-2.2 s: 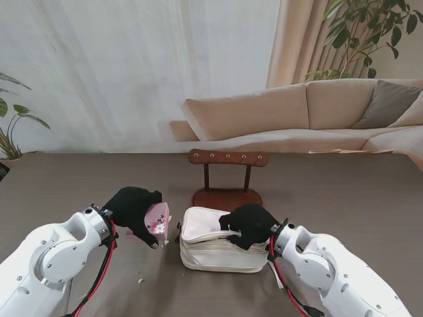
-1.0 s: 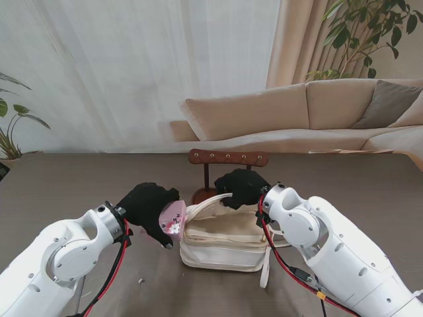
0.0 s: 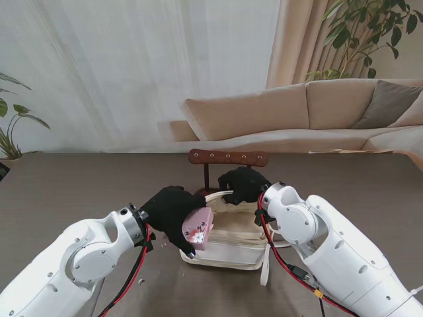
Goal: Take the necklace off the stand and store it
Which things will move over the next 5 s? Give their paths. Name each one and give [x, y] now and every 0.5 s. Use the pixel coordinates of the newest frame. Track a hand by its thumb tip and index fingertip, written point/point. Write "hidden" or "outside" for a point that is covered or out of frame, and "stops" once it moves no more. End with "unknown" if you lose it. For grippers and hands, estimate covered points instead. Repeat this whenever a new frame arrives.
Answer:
pink jewelry box: [194, 228] [201, 232] [200, 232] [208, 238] [209, 239] [206, 241] [202, 242] [200, 244] [198, 245] [201, 241] [208, 234]
left hand: [192, 256]/[204, 200] [198, 260]/[211, 205] [197, 262]/[210, 205] [204, 267]/[219, 211] [208, 266]/[222, 212] [206, 265]/[218, 215] [203, 266]/[213, 217] [201, 268]/[211, 220] [200, 269]/[210, 221] [203, 264]/[214, 217] [210, 257]/[220, 209]
right hand: [223, 198]/[221, 187] [223, 199]/[221, 187] [223, 200]/[221, 189] [223, 197]/[221, 186] [223, 199]/[221, 187] [221, 200]/[220, 187] [220, 200]/[219, 187] [222, 194]/[222, 182] [224, 190]/[224, 179] [223, 191]/[223, 180] [221, 194]/[220, 183]

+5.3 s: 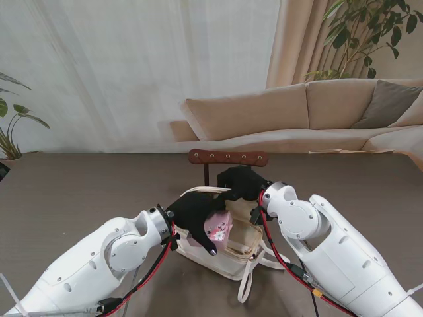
left hand: [213, 253]/[224, 205] [216, 255]/[226, 208] [218, 252]/[228, 210] [218, 249]/[229, 210] [219, 249]/[229, 210] [219, 251]/[229, 211] [219, 250]/[231, 214] [218, 247]/[231, 220] [215, 246]/[226, 228] [213, 242]/[220, 227] [207, 228]/[212, 214]
right hand: [220, 195]/[219, 184] [221, 196]/[219, 185] [220, 198]/[218, 186] [220, 198]/[218, 187] [220, 200]/[219, 187] [220, 201]/[218, 188] [220, 202]/[218, 189] [219, 204]/[217, 190] [218, 205]/[215, 191] [216, 206]/[213, 193] [215, 211]/[211, 198]

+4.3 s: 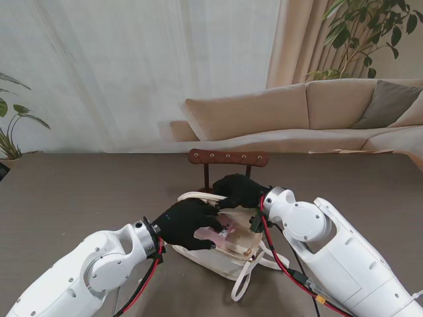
pink jewelry box: [212, 230] [210, 230] [209, 234] [206, 239] [205, 241] stops
white zippered bag: [217, 237] [216, 238] [215, 239] [212, 242] stops
left hand: [213, 247]/[222, 231] [211, 235]/[218, 221] [193, 215]/[198, 201] [186, 222]/[189, 210] [183, 231]/[186, 221] [183, 237]/[185, 228] [179, 238]/[181, 229] [172, 237]/[174, 222] [165, 235]/[168, 211] [162, 227]/[166, 200] [166, 225]/[175, 204]
right hand: [217, 205]/[214, 192] [215, 208]/[212, 196] [214, 218]/[210, 205] [210, 229]/[206, 216] [207, 234]/[204, 223] [200, 238]/[198, 230] [196, 239]/[193, 229] [196, 238]/[193, 229] [198, 238]/[195, 229] stops

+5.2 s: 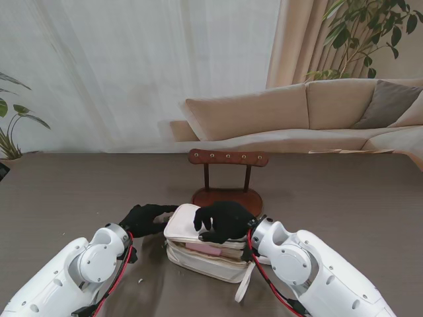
left hand: [168, 225]/[179, 207] [166, 226]/[173, 214] [163, 228]/[168, 219] [162, 230]/[165, 223] [161, 231]/[164, 224] [161, 234]/[165, 225] [160, 243]/[162, 234] [157, 246]/[160, 237] [153, 245]/[156, 236] [149, 249]/[153, 239] [147, 258]/[150, 248]
right hand: [200, 237]/[198, 228] [200, 236]/[198, 228] [200, 236]/[198, 228] [200, 237]/[198, 229] [200, 237]/[198, 229] [200, 238]/[196, 229] [202, 244]/[196, 232] [201, 250]/[191, 230] [204, 256]/[194, 235] [205, 252]/[197, 238] [206, 253]/[196, 238]

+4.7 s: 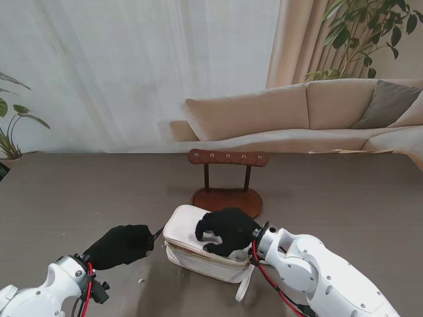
white zippered bag: [209, 244] [208, 244] [208, 244] [208, 244] [209, 244] [210, 244] [210, 244] [209, 244] [205, 246] [191, 246] [178, 245]
left hand: [149, 252]/[153, 242] [145, 262]/[149, 252] [141, 276]/[146, 266] [150, 283]/[155, 270] [159, 283]/[163, 268] [164, 282]/[168, 267] [167, 281]/[170, 266] [178, 275]/[180, 261] [183, 266]/[186, 252] [166, 254]/[168, 239] [157, 238]/[160, 225]
right hand: [205, 248]/[199, 239] [206, 258]/[194, 236] [204, 254]/[194, 237] [202, 250]/[194, 237] [207, 243]/[200, 230] [222, 233]/[216, 219] [239, 227]/[239, 209] [237, 235]/[239, 218] [230, 243]/[233, 226] [213, 253]/[217, 237] [202, 264]/[203, 250]

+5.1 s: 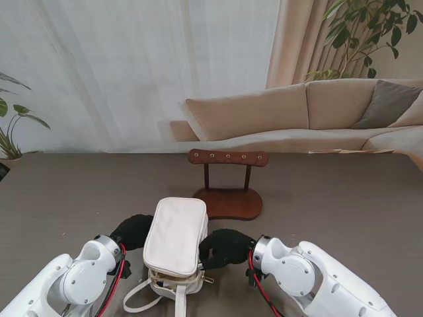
left hand: [156, 235]/[159, 222] [150, 243]/[153, 230] [145, 246]/[148, 233] [141, 243]/[145, 229] [129, 244]/[133, 230] [127, 250]/[132, 236] [129, 262]/[135, 248] [137, 277]/[142, 262] [153, 292]/[155, 277] [166, 300]/[168, 287] [172, 300]/[175, 287]
right hand: [200, 266]/[201, 252] [206, 245]/[209, 232] [188, 234]/[182, 214] [182, 244]/[171, 225] [182, 244]/[171, 227] [183, 243]/[172, 227] [183, 241]/[171, 226] stops

